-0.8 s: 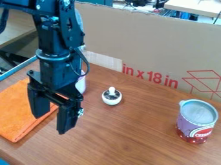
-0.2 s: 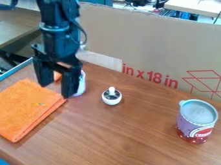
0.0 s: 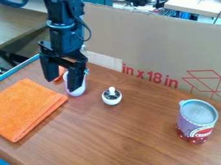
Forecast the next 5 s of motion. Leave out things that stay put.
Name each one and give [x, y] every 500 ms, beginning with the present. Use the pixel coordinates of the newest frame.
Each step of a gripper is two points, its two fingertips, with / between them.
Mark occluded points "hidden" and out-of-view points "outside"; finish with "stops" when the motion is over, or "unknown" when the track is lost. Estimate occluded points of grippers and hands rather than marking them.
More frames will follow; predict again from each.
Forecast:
lavender plastic cup: [75, 83] [75, 83] [75, 83] [75, 83] [75, 82] [86, 72] hidden hidden hidden hidden hidden
black robot gripper: [53, 79]/[74, 90] [66, 74]/[85, 83] [71, 78]/[90, 86] [74, 80]/[90, 87] [79, 83]/[85, 86] [92, 73]/[97, 76] outside outside outside outside outside

